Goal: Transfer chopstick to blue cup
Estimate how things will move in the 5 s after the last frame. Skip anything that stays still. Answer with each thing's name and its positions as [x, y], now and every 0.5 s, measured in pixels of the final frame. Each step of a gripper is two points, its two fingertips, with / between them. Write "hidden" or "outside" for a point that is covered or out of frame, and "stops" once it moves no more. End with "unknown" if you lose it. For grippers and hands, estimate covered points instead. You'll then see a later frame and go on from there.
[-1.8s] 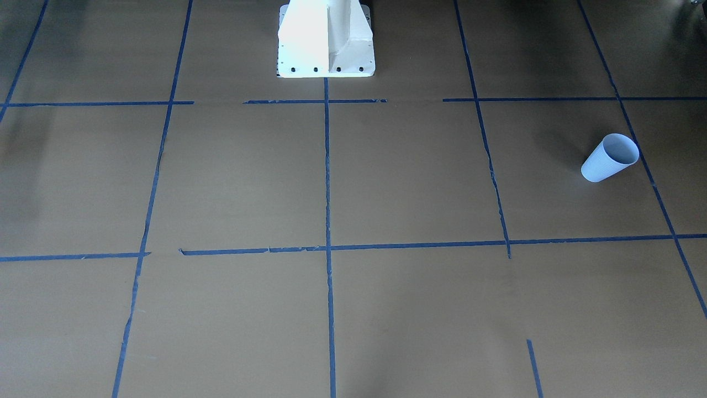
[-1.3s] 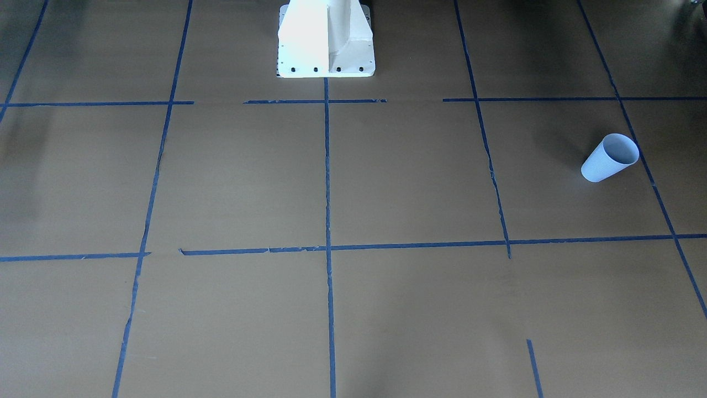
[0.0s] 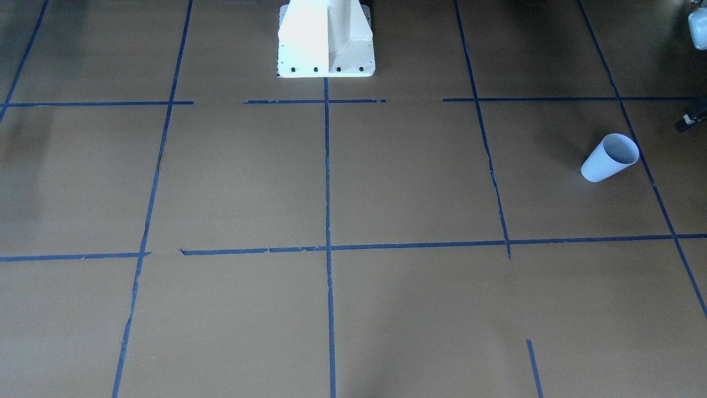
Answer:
blue cup: [610, 157] [610, 157] [610, 157] [609, 152] [609, 146] [608, 139] [532, 142] [425, 148] [335, 155] [327, 161] [324, 164]
robot's left gripper: [704, 133]/[670, 131] [670, 140]/[637, 139] [659, 151]/[625, 150] [645, 153]/[613, 150] [627, 151]/[622, 151] [630, 139]/[628, 138] [566, 131]/[565, 131] [405, 124]/[403, 125] [353, 148]/[351, 149] [342, 153]/[340, 154] [342, 160]/[340, 160]

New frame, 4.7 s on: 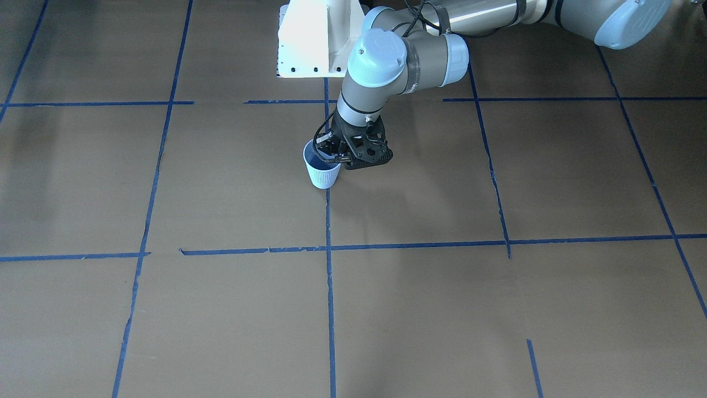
robot's left gripper: [340, 158]/[338, 159] [345, 160]/[342, 161] [358, 152]/[333, 156] [383, 128]/[343, 133] [411, 123]/[369, 128] [415, 125]/[373, 130] [415, 125]/[373, 130] [416, 125]/[375, 130] [415, 122]/[373, 126] [413, 115]/[371, 117] [414, 114]/[371, 116]

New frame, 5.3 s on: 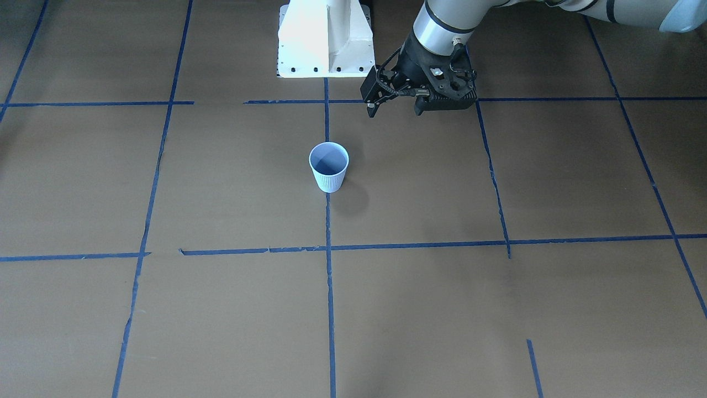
pink chopstick: hidden hidden hidden hidden hidden hidden hidden hidden hidden [4, 153] [112, 131]
robot's left gripper: [414, 113]/[371, 114] [412, 112]/[370, 113] [412, 110]/[369, 111] [412, 109]/[369, 110] [412, 107]/[369, 107] [411, 103]/[368, 102] [409, 97]/[366, 95] [410, 95]/[367, 93] [441, 99]/[397, 97] [555, 123]/[504, 121] [678, 139]/[621, 135]
robot's right gripper: outside outside outside outside outside outside outside outside outside outside [160, 74]/[155, 73]

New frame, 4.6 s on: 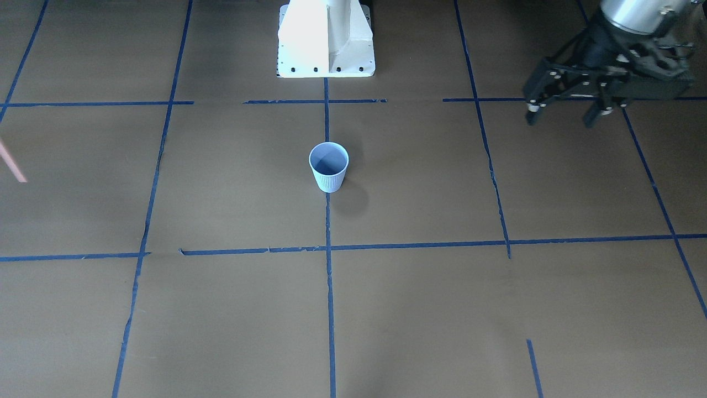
pink chopstick: [4, 153] [141, 125] [278, 97] [316, 101] [330, 122] [338, 134] [341, 139] stops
robot's left gripper: [579, 126]/[526, 123] outside/[650, 139] outside outside outside outside outside outside outside stops
robot's right gripper: outside [193, 67]/[188, 66] [306, 58]/[301, 58] [346, 88]/[341, 88] [336, 99]/[332, 98] [340, 105]/[313, 99] [312, 111]/[266, 104] [214, 136]/[163, 136] [101, 164]/[47, 163] outside outside

